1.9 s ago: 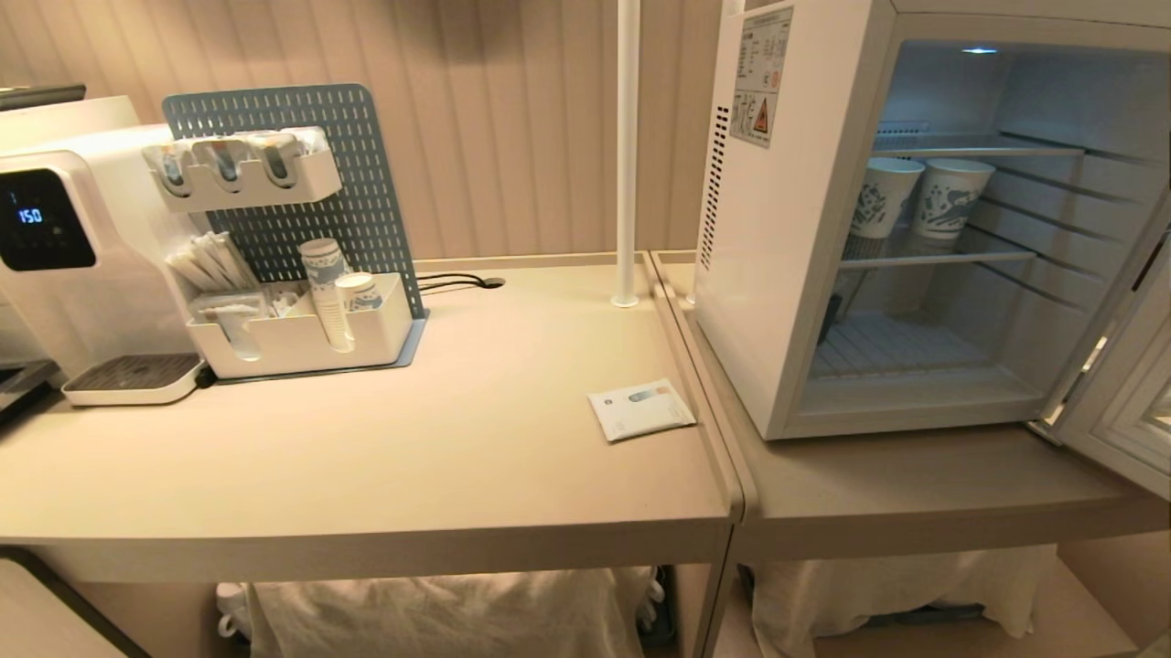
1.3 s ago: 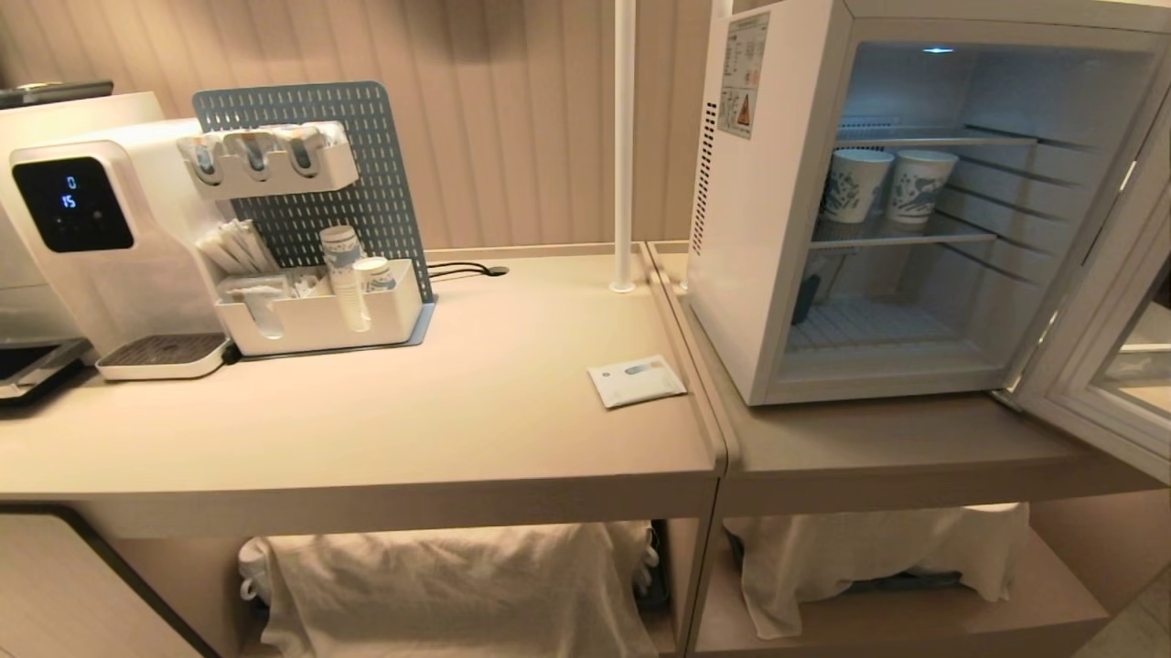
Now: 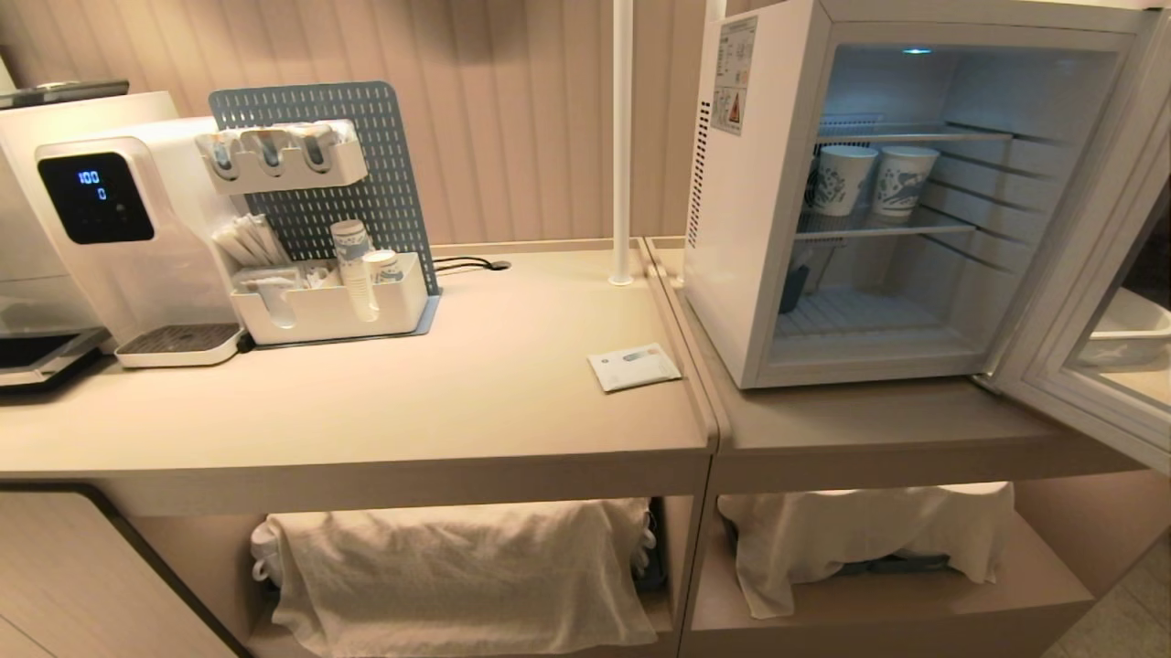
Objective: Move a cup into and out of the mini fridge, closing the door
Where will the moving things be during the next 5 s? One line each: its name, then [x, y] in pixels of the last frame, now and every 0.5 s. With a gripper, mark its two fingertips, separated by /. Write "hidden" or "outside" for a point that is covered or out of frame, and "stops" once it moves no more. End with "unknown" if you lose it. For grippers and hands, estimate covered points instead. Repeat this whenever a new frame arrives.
small white yogurt cup: hidden hidden hidden [1149, 446] [1069, 445] [1000, 435] [964, 419] [918, 358] [875, 331] [861, 339] [868, 323]
robot's right gripper: outside outside outside outside [1012, 433]/[1057, 436] [971, 466]/[1014, 469] [943, 440]/[983, 443] [895, 371]/[930, 374] [857, 339]/[888, 342] [843, 349]/[873, 353] [849, 328]/[879, 332]

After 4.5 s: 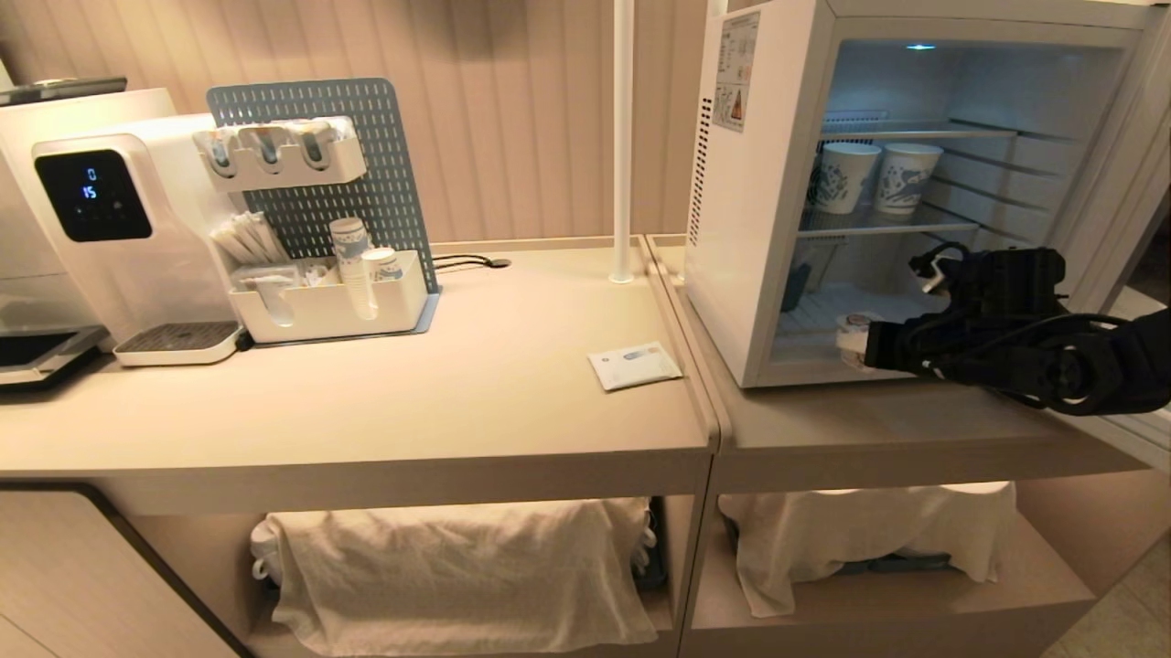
small white yogurt cup: [860, 340] [868, 322] [868, 316] [859, 319] [855, 318] [853, 315] [857, 314] [860, 313] [854, 302] stops
robot's right gripper: [843, 348]/[873, 351] [850, 328]/[879, 331] [847, 321]/[875, 327] [840, 326]/[868, 332] [832, 321]/[858, 326] [836, 324]/[862, 329] [840, 320]/[867, 325] [841, 318]/[868, 322] [837, 307]/[863, 312] [830, 310]/[855, 314] [828, 313]/[851, 317]

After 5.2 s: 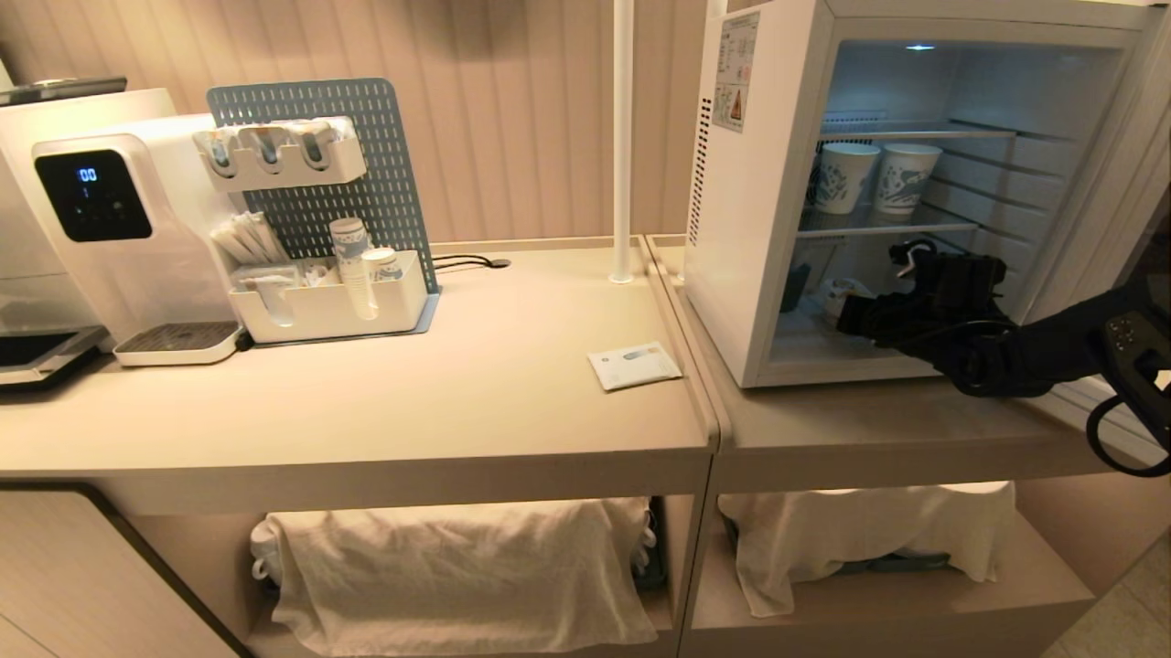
robot's right gripper: [828, 313]/[850, 317] [830, 311]/[852, 314] [822, 309]/[865, 314] [822, 306]/[876, 312] [833, 324]/[896, 324] [869, 348]/[943, 342] [942, 380]/[1040, 372] [1055, 453]/outside [1140, 583]/outside outside outside

